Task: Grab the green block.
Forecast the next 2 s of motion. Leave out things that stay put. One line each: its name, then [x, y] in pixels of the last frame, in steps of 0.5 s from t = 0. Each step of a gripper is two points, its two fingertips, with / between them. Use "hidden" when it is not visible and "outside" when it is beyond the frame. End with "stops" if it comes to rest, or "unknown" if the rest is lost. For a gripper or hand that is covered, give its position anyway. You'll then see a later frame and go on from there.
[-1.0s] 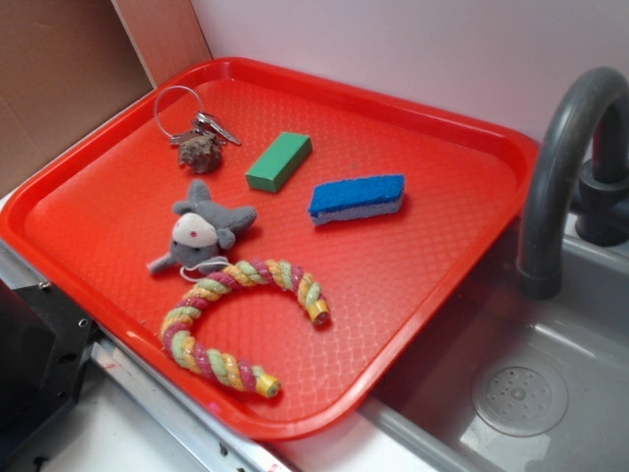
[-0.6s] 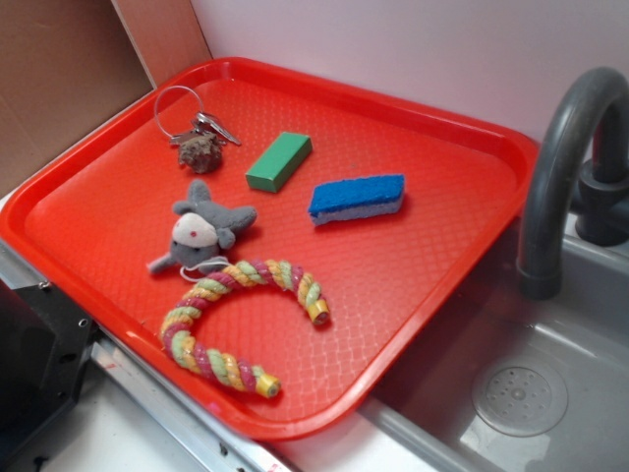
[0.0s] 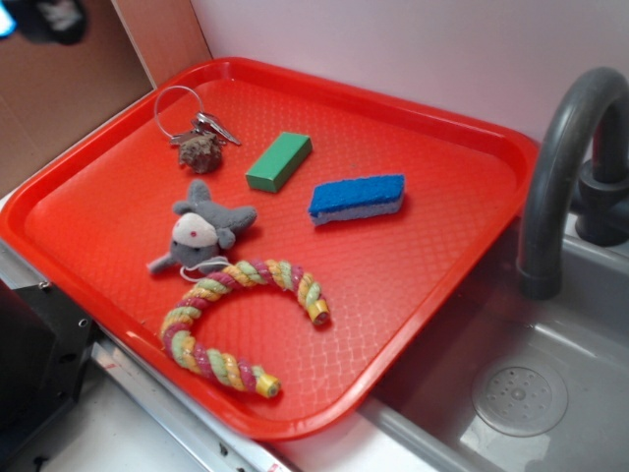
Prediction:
robot's right gripper: [25, 42]/[84, 43] [122, 62]/[189, 59] [212, 95]/[276, 94] [248, 132]/[307, 136] [261, 150]/[318, 157]

